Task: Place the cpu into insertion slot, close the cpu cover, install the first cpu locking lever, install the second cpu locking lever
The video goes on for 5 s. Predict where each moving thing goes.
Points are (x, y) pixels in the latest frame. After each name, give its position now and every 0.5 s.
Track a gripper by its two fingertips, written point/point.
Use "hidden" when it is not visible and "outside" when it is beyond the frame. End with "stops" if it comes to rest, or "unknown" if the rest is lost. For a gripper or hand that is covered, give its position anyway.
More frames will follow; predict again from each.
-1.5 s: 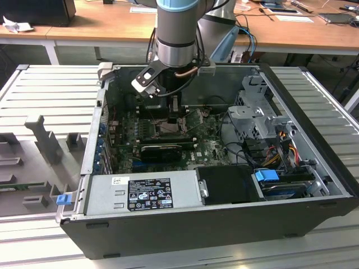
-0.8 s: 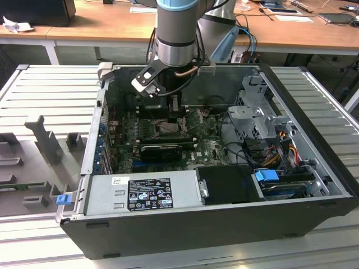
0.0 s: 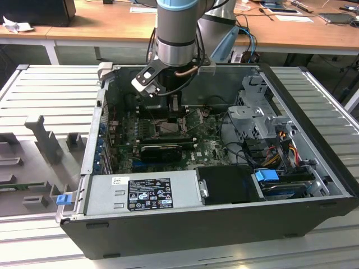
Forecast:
gripper: (172, 123)/(172, 123) (172, 123)/(172, 122) (172, 122)/(172, 122) (172, 119)/(172, 119) (173, 117)/(173, 117) (175, 117)/(175, 117) (175, 116)/(175, 116) (177, 116)/(177, 116) (179, 116)/(179, 116) stops

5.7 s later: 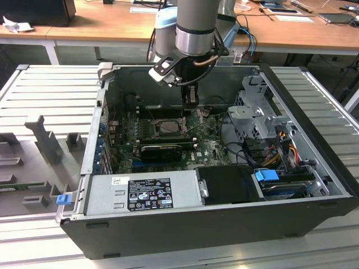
gripper: (186, 116)/(186, 116) (187, 115)/(187, 115) (188, 114)/(188, 114) (196, 114)/(196, 114) (203, 114)/(203, 113) (209, 115)/(209, 115) (210, 118)/(210, 118) (208, 119)/(208, 119) (205, 119)/(205, 119) (203, 119)/(203, 119) (201, 119)/(201, 119)

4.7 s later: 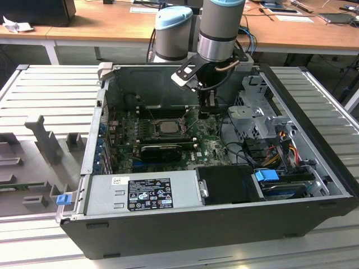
metal CPU socket cover: (190, 119) (189, 119) (187, 118) (185, 118) (182, 117) (174, 123) (169, 127) stops
gripper: (202, 119)/(202, 119) (200, 119)/(200, 119) (196, 120)/(196, 120) (194, 120)/(194, 120) (189, 121)/(189, 120) (186, 121)/(186, 121) (186, 124)/(186, 124) (180, 125)/(180, 125) (173, 125)/(173, 125) (169, 125)/(169, 125) (168, 125)/(168, 125)

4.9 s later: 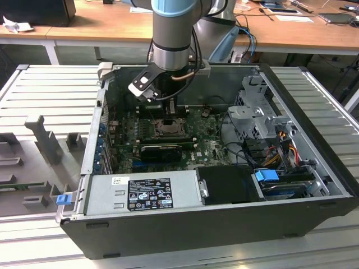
gripper: (168, 125)/(168, 125) (168, 124)/(168, 124) (168, 123)/(168, 123) (168, 121)/(168, 121) (168, 120)/(168, 120) (168, 119)/(168, 119) (168, 118)/(168, 118) (168, 118)/(168, 117) (168, 116)/(168, 116) (168, 115)/(168, 114) (168, 112)/(168, 112)

